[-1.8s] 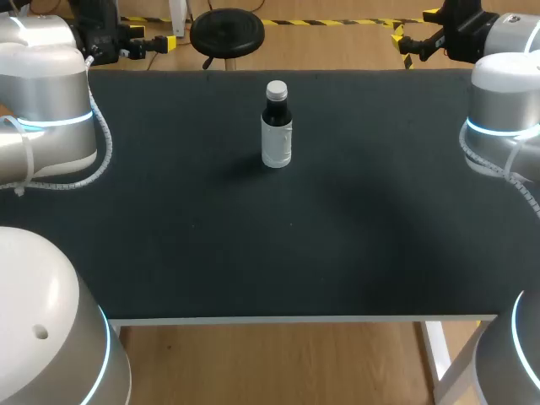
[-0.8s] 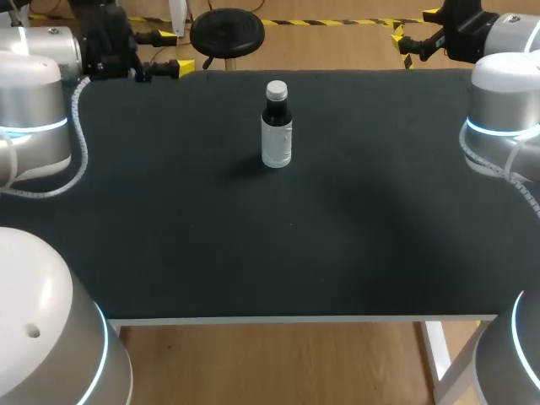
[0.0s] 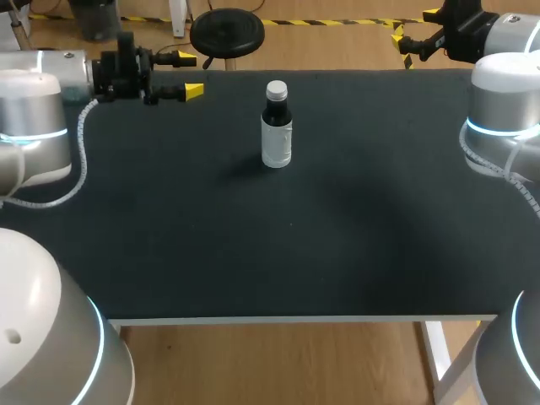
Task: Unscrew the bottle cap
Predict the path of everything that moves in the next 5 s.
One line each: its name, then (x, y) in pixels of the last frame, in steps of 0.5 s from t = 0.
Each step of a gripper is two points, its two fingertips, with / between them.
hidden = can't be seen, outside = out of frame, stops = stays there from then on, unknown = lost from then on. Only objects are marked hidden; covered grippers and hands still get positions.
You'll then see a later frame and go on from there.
robot's left gripper: (197, 61)/(203, 85) (198, 60)/(203, 85) (212, 68)/(214, 93) (232, 83)/(228, 110) (252, 89)/(247, 115) (266, 91)/(260, 116) (278, 91)/(270, 116) (287, 92)/(277, 117) (290, 92)/(280, 117) (289, 97)/(284, 109) (285, 95)/(280, 107)

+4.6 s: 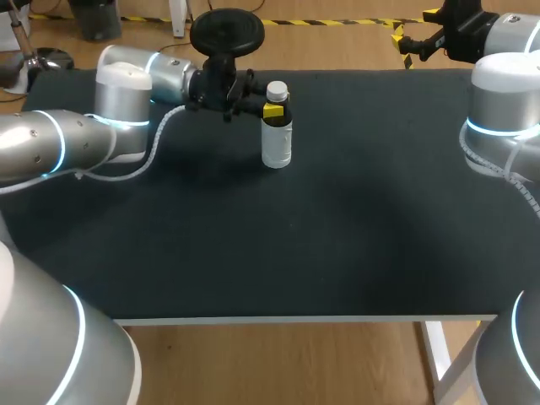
robot's right gripper: (392, 38)/(419, 17) (392, 38)/(419, 17) (392, 38)/(419, 17) (392, 38)/(419, 17) (392, 38)/(419, 17) (374, 43)/(392, 22) (349, 59)/(363, 36) (322, 84)/(333, 58) (301, 105)/(310, 80) (299, 103)/(308, 78) (295, 97)/(305, 71)

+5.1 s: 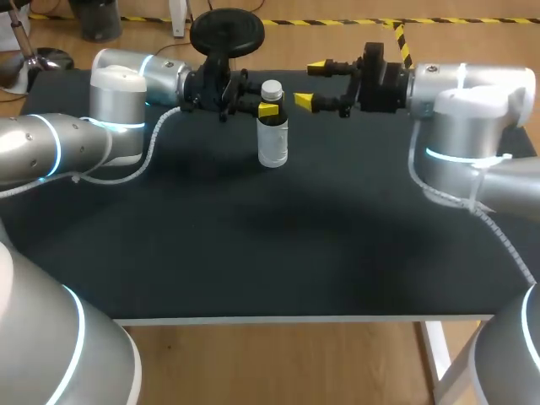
robot's right gripper: (292, 97)/(303, 71) (272, 101)/(282, 76) (266, 97)/(277, 72) (258, 99)/(270, 75) (254, 100)/(266, 76) (249, 102)/(265, 77) (247, 99)/(267, 76) (245, 105)/(267, 82) (248, 104)/(273, 81) (251, 97)/(279, 76) (252, 93)/(280, 75)

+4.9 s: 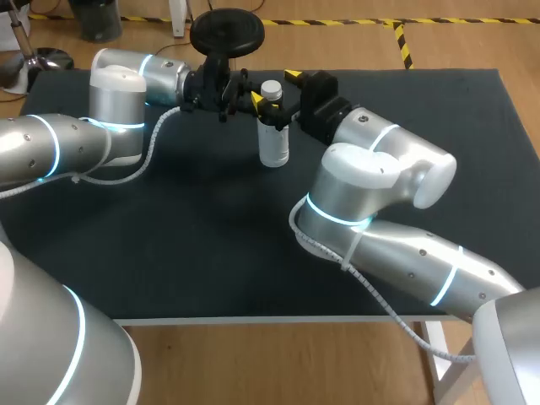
robot's right gripper: (252, 94)/(280, 75) (260, 87)/(273, 79) (257, 88)/(269, 80) (257, 91)/(266, 81) (257, 92)/(261, 82) (260, 95)/(258, 84) (260, 99)/(252, 88) (261, 102)/(251, 94) (263, 101)/(252, 91) (266, 99)/(255, 89) (268, 98)/(258, 88)

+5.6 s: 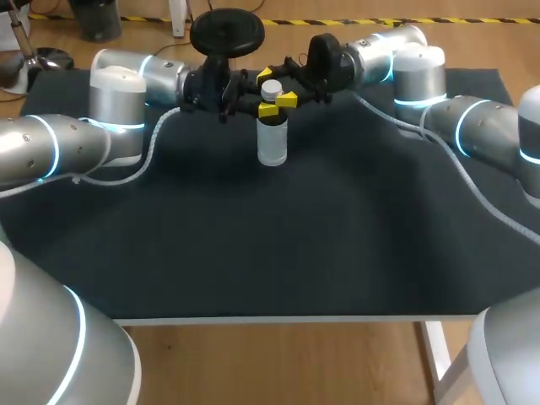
robot's right gripper: (273, 101)/(256, 84) (281, 88)/(261, 64) (287, 86)/(266, 58) (288, 88)/(266, 61) (283, 89)/(265, 66) (277, 89)/(268, 65) (270, 89)/(273, 63) (262, 89)/(275, 65) (257, 92)/(275, 69) (255, 94)/(275, 72) (254, 94)/(273, 72)

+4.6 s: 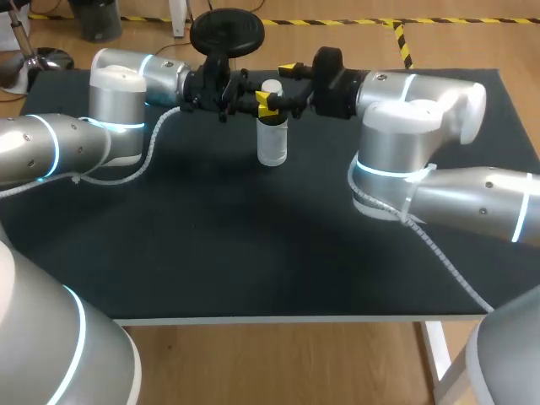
white bottle cap: (272, 89) (272, 89) (272, 89) (273, 89) (274, 90) (269, 93) (266, 96) (265, 95) (269, 89) (277, 82) (315, 76)
robot's right gripper: (255, 95)/(274, 72) (255, 92)/(272, 74) (259, 88)/(268, 79) (258, 91)/(265, 81) (266, 93)/(268, 82) (262, 99)/(257, 88) (260, 104)/(250, 96) (259, 102)/(248, 95) (261, 98)/(250, 90) (274, 86)/(264, 75) (310, 80)/(299, 72)

